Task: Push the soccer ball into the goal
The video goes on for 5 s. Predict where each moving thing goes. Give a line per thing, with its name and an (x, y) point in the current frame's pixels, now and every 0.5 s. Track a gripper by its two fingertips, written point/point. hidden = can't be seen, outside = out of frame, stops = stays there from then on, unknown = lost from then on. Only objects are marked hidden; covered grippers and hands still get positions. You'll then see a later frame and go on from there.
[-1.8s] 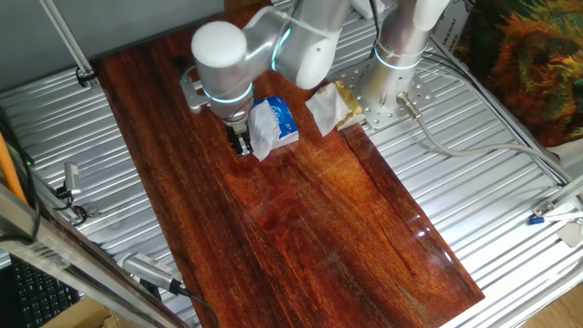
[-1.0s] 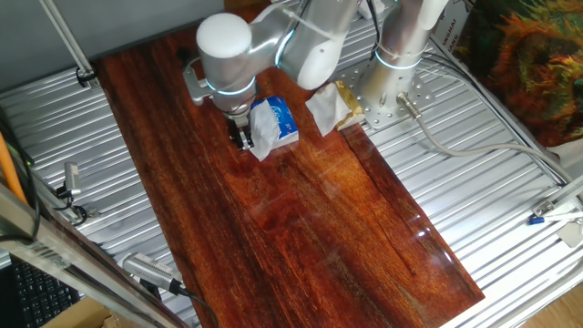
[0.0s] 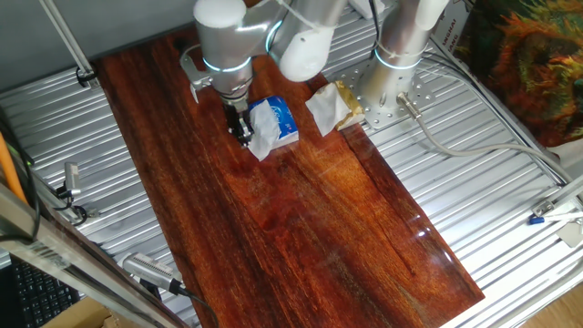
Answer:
small black and white soccer ball: (234, 129) (227, 120) (220, 112) (213, 109) (206, 110) (200, 112) (193, 114) (189, 113) hidden hidden hidden
gripper: (241, 144)/(239, 140) (242, 145)/(232, 131) (244, 143)/(227, 118) (237, 144)/(219, 119) (234, 145)/(217, 120) (223, 146)/(209, 124) (213, 141)/(206, 132) (202, 129)/(201, 128) (192, 124)/(192, 124) (187, 121)/(187, 121) (184, 118)/(184, 118)

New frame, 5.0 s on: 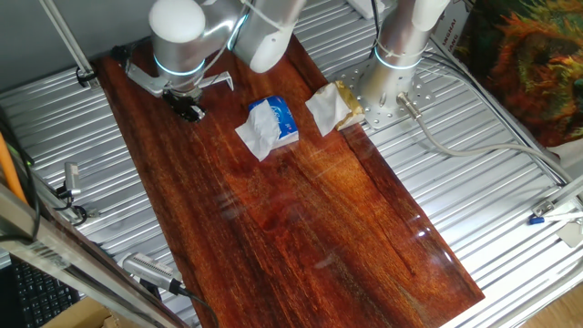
small black and white soccer ball: hidden hidden hidden (198, 112) (204, 111) (210, 110) (214, 109) stops
gripper: (184, 118)/(184, 118) (182, 122)/(182, 122) (183, 121)/(183, 121) (190, 118)/(190, 118) (193, 118)/(193, 118) (196, 118)/(196, 118) (202, 116)/(202, 116) (206, 112)/(206, 112) (206, 111)/(206, 111) (206, 110)/(206, 110) (209, 114)/(209, 114)

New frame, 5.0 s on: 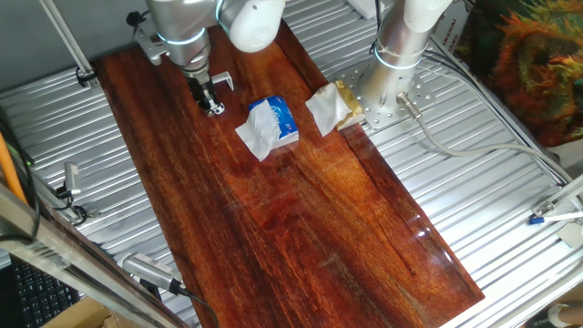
small black and white soccer ball: (218, 108) (218, 108) (217, 107) (217, 107) (215, 106) (212, 105) (206, 105) (199, 107) stops
gripper: (208, 113)/(208, 113) (212, 118)/(212, 118) (216, 118)/(216, 118) (218, 121)/(215, 116) (221, 121)/(218, 116) (222, 121)/(218, 116) (226, 123)/(215, 108) (227, 127)/(211, 102) (217, 125)/(199, 101) (208, 126)/(191, 103) (203, 125)/(195, 113)

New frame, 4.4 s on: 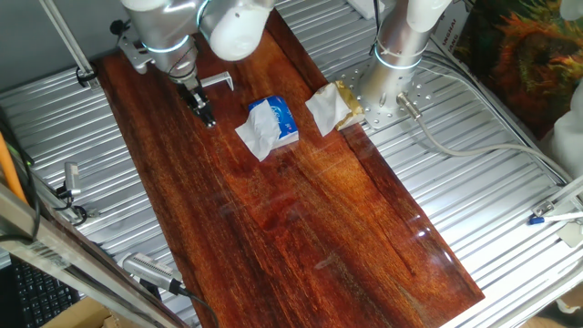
small black and white soccer ball: (200, 108) (202, 109) (203, 110) (204, 109) (206, 106) (207, 106) (207, 108) (200, 112) (195, 114) (190, 116) (189, 117)
gripper: (208, 126)/(191, 103) (204, 125)/(195, 112) (200, 121)/(198, 119) (197, 117)/(197, 117) (200, 117)/(200, 117) (205, 116)/(205, 116) (209, 114)/(209, 114) (210, 113)/(210, 113) stops

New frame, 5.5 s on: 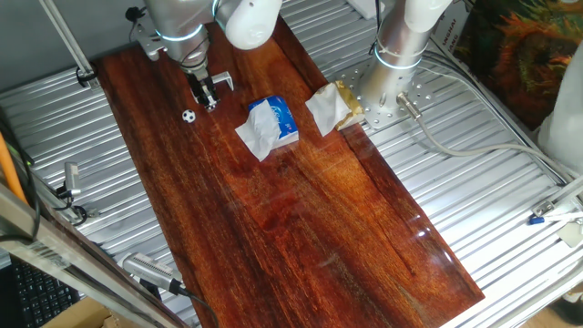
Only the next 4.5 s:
small black and white soccer ball: (189, 117) (189, 117) (189, 117) (189, 117) (189, 117) (189, 117) (189, 117) (189, 116) (197, 112) (210, 110)
gripper: (208, 109)/(208, 109) (197, 106)/(197, 106) (179, 106)/(179, 106) (168, 114)/(168, 114) (162, 120)/(162, 120) (168, 124)/(168, 124) (175, 125)/(175, 125) (181, 126)/(181, 126) (189, 118)/(189, 118) (199, 114)/(199, 114)

